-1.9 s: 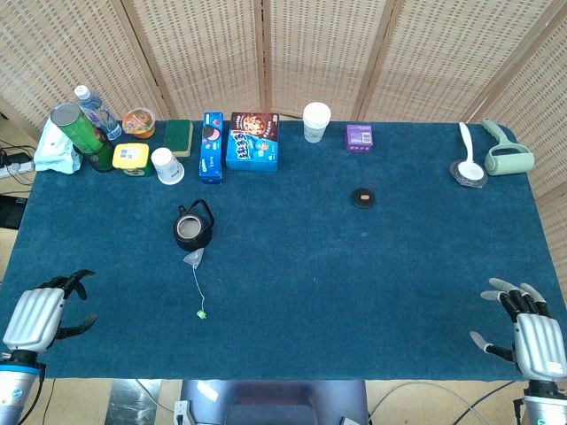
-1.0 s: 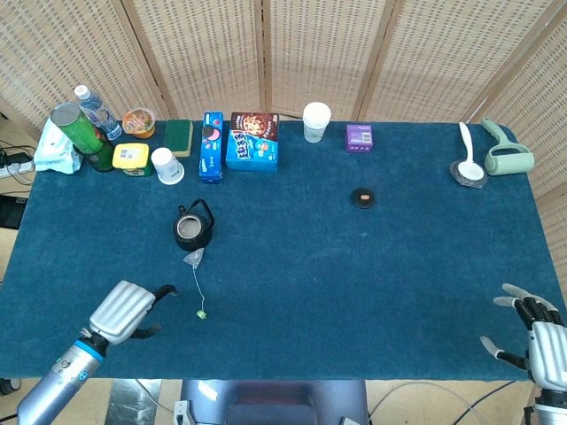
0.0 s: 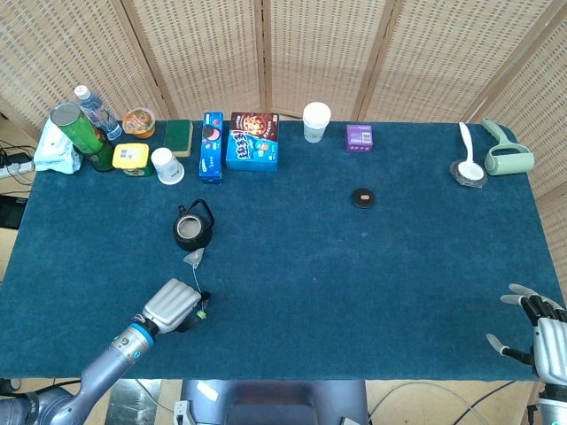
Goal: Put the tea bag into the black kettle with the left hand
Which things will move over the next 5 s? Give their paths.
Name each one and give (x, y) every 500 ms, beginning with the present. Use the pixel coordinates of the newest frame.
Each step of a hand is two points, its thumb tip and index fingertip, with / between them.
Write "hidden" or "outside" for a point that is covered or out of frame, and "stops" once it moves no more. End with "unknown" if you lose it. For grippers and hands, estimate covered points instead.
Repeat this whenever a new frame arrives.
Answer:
tea bag with string: (194, 259) (194, 259) (194, 259) (194, 259) (194, 259) (194, 259) (194, 259) (204, 269) (197, 254) (200, 264) (182, 249)
left robot hand: (198, 319)/(208, 302) (201, 318)/(207, 304) (204, 316)/(207, 306) (205, 315)/(207, 307) (204, 314)/(205, 309) (204, 311)/(205, 307) (206, 298)/(206, 294) (197, 266)/(198, 261) (183, 246)/(182, 241) (168, 231)/(167, 227) (165, 221)/(165, 216)

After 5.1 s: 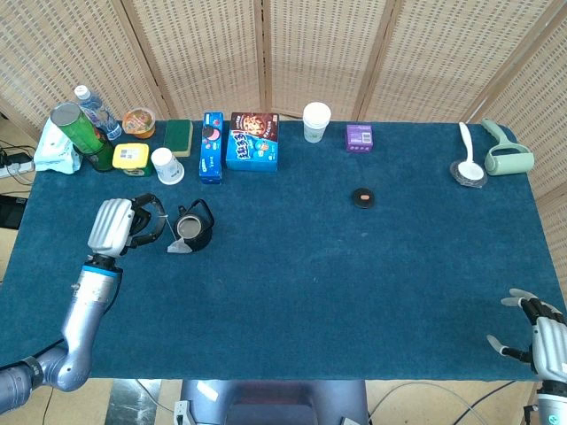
tea bag with string: (179, 246) (184, 233) (181, 222) (186, 222) stops
left robot hand: (165, 219)/(164, 214) (165, 206)/(164, 203) (167, 208)/(166, 205) (178, 222)/(178, 218) (190, 236)/(190, 232) (196, 252)/(197, 239) (186, 273)/(193, 223) (159, 267)/(171, 217) (133, 263)/(157, 230) (137, 257)/(159, 227) (154, 251)/(174, 223)

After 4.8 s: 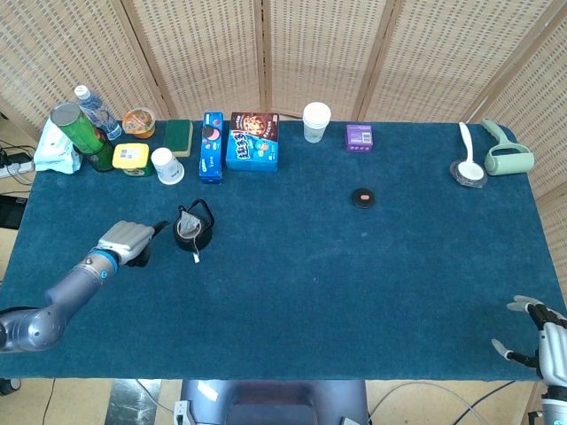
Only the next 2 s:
left robot hand: (148, 252)/(169, 223) (162, 249)/(182, 222) (169, 252)/(188, 226) (167, 251)/(187, 221) (144, 250)/(155, 209)

